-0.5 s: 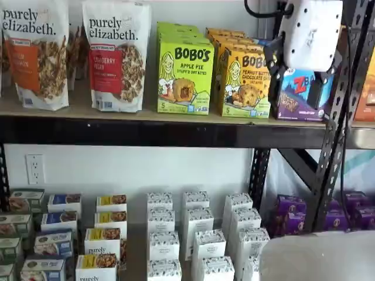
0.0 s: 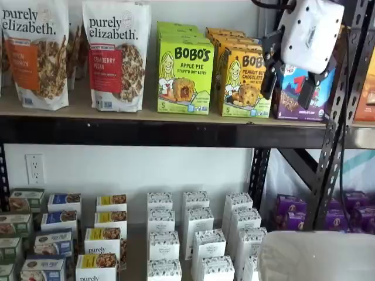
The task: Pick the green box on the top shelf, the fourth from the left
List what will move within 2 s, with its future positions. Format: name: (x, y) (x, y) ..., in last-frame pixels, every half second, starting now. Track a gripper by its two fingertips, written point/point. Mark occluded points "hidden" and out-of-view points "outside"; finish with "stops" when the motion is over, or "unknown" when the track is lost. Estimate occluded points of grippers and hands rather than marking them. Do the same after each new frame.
white gripper with black fingers: (265, 98)/(304, 108) (254, 94)/(291, 103) (243, 89)/(279, 98) (229, 83)/(265, 88) (218, 74)/(254, 75)

